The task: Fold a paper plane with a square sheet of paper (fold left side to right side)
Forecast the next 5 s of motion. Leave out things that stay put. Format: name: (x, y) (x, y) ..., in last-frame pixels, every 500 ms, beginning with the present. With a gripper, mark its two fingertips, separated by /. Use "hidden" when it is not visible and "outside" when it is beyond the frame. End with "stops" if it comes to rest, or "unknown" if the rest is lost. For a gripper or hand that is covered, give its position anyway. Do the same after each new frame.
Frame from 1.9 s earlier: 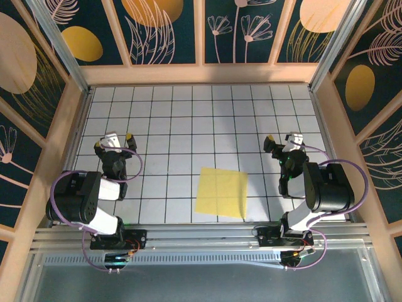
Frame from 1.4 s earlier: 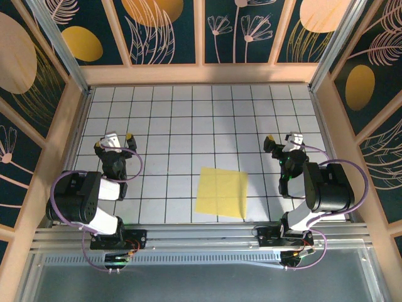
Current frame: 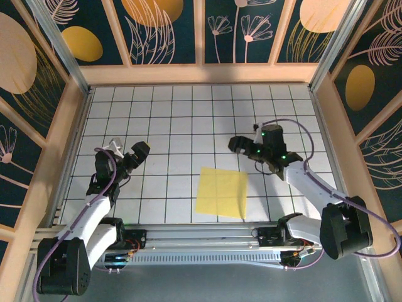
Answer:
yellow paper sheet: (222, 193) (222, 193) (218, 189) (211, 181) (204, 174) (202, 171) (202, 171) (200, 169) (202, 167) (205, 165) (206, 166)
robot's left gripper: (136, 155)/(147, 145) (141, 160)/(150, 149) (144, 162)/(153, 150) (151, 161)/(159, 152) (173, 168)/(178, 164) (183, 173)/(187, 171) (183, 178)/(187, 176) (184, 177)/(187, 175) (184, 175)/(188, 173) (167, 156)/(176, 150) (167, 150)/(173, 147)
robot's right gripper: (231, 143)/(246, 149) (213, 174)/(226, 178) (198, 176)/(211, 180) (187, 160)/(201, 161) (210, 148)/(228, 149) (204, 152)/(223, 151) (204, 156)/(223, 154) (199, 164)/(216, 161) (200, 166)/(211, 164) (205, 164)/(212, 164) (222, 145)/(227, 145)

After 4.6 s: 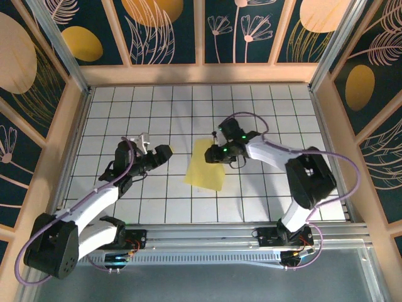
yellow paper sheet: (206, 165) (206, 166) (207, 167) (207, 168) (206, 168) (205, 167) (205, 167) (213, 160) (215, 153) (204, 157) (201, 157)
robot's left gripper: (163, 155)/(173, 150) (168, 149)/(174, 146) (171, 153)/(177, 150) (183, 169)/(190, 166) (187, 173)/(194, 170) (187, 173)/(194, 170) (187, 171)/(194, 168) (168, 153)/(175, 149) (171, 145)/(175, 147) (181, 146)/(183, 152) (185, 152)/(185, 152)
robot's right gripper: (207, 160)/(214, 160) (225, 142)/(229, 142) (230, 146)/(236, 148) (222, 158)/(239, 157) (219, 161)/(236, 159) (209, 165)/(225, 162) (208, 167)/(213, 166) (215, 156)/(217, 156) (215, 149)/(216, 149) (200, 156)/(201, 156) (212, 138)/(220, 137)

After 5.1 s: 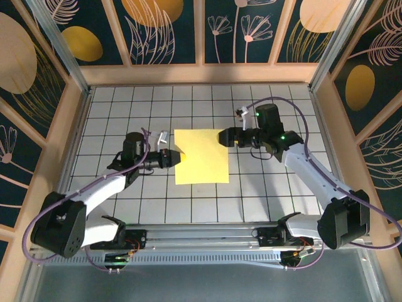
yellow paper sheet: (201, 157) (195, 174) (194, 174) (197, 173) (200, 172) (201, 172) stops
robot's left gripper: (185, 156)/(185, 156) (180, 172)/(181, 172) (179, 173)/(179, 173) (179, 170)/(184, 168) (188, 163)/(193, 161) (193, 167)/(198, 165) (198, 166)/(201, 164) (200, 164)/(201, 164) (201, 165)/(201, 165) (194, 157)/(199, 156) (188, 164)/(195, 163)
robot's right gripper: (217, 138)/(227, 138) (219, 161)/(221, 161) (210, 168)/(211, 168) (211, 171)/(213, 171) (211, 171)/(213, 171) (210, 171)/(212, 172) (209, 168)/(214, 170) (206, 169)/(212, 172) (201, 170)/(205, 171) (205, 171)/(205, 171) (209, 174)/(210, 174)

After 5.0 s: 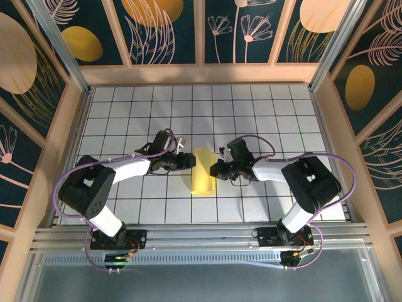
robot's left gripper: (188, 165)/(196, 163) (191, 170)/(198, 169) stops
robot's right gripper: (209, 174)/(210, 174) (211, 176)/(211, 176) (216, 168)/(222, 170) (227, 164)/(233, 167) (227, 166)/(234, 168) (227, 167)/(234, 169) (227, 167)/(234, 169) (227, 167)/(234, 170) (224, 170)/(231, 172) (218, 171)/(224, 173) (209, 173)/(210, 173)

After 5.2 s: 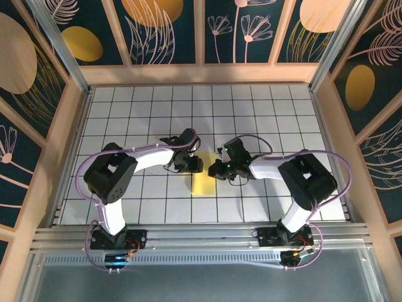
robot's left gripper: (191, 171)/(199, 171) (191, 170)/(201, 170) (195, 156)/(201, 156) (201, 169)/(201, 169) (199, 173)/(199, 173) (189, 174)/(189, 174) (199, 168)/(199, 168) (198, 174)/(199, 174) stops
robot's right gripper: (208, 175)/(209, 175) (210, 176)/(210, 176) (209, 176)/(209, 176) (209, 176)/(209, 176) (209, 176)/(209, 176) (209, 176)/(210, 176) (209, 176)/(209, 176) (209, 176)/(209, 177) (209, 175)/(209, 175) (203, 165)/(203, 165) (203, 166)/(203, 166)

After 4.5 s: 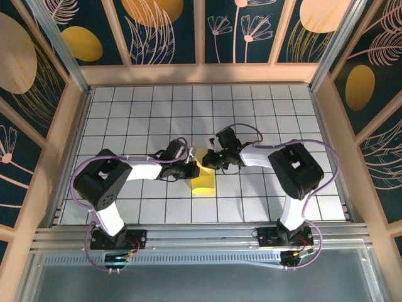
robot's left gripper: (199, 174)/(199, 174) (199, 174)/(199, 174) (193, 185)/(193, 185) (195, 178)/(195, 178) (198, 184)/(198, 184) (196, 192)/(196, 192) (196, 170)/(196, 170) (196, 178)/(196, 178) stops
robot's right gripper: (203, 165)/(203, 165) (203, 166)/(203, 166) (204, 166)/(204, 166) (204, 166)/(204, 166) (204, 166)/(204, 166) (204, 166)/(204, 166) (204, 166)/(204, 166) (204, 166)/(204, 166) (203, 165)/(205, 165) (210, 166)/(210, 166) (208, 184)/(208, 184)

